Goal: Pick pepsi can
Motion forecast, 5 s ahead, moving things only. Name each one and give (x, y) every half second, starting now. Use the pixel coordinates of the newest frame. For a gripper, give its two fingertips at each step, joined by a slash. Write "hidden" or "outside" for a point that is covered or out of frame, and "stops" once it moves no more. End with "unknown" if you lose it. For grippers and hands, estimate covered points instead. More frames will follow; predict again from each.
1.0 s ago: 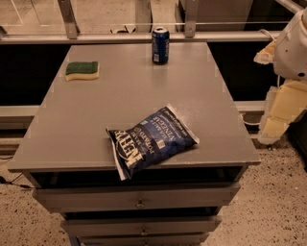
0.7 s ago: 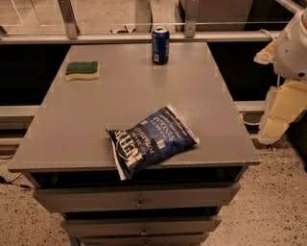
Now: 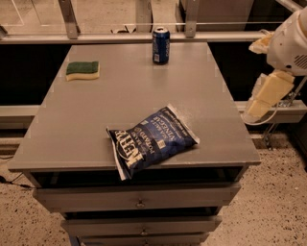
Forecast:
robot gripper with yellow fingers: (246, 119)/(250, 48) (220, 101)/(235, 39) (210, 95)/(229, 37) (203, 90)/(224, 35) (185, 82)/(209, 34) (167, 73)/(194, 33) (156, 67)/(185, 33) (152, 60)/(183, 32) (149, 58)/(181, 33) (150, 53)/(165, 39) (153, 49)/(159, 41)

